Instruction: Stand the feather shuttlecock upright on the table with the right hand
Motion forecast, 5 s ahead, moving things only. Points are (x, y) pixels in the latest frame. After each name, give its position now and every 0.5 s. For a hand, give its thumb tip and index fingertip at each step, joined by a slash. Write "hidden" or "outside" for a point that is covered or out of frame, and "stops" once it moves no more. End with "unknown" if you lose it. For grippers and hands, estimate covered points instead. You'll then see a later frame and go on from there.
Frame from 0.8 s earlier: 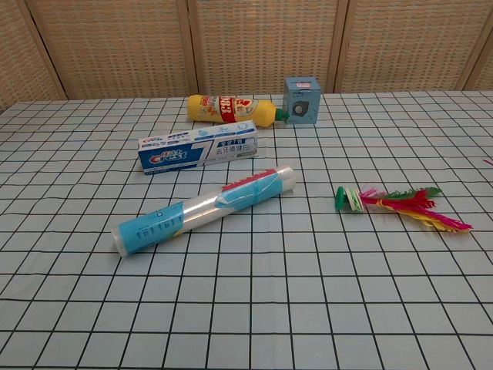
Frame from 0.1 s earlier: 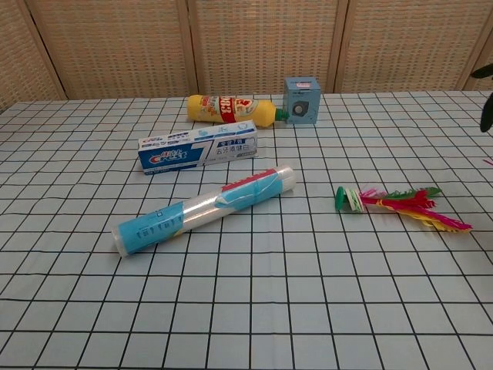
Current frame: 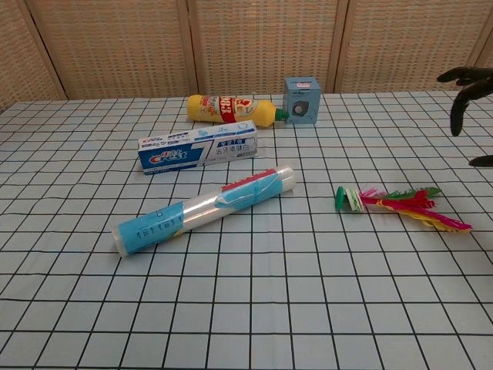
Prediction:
colorful feather shuttlecock: (399, 206) (399, 206) (399, 206) (399, 206) (401, 203) (411, 183) (420, 155) (428, 160) (421, 167) (416, 160) (414, 158)
right robot hand: (470, 163)/(455, 135) (431, 184)/(419, 166) (420, 197)/(410, 185) (419, 199)/(414, 192) (415, 197)/(415, 193) (420, 175)/(422, 171) (437, 150)/(442, 150) (448, 155)/(451, 153) (437, 181)/(419, 160) (449, 181)/(383, 110) outside

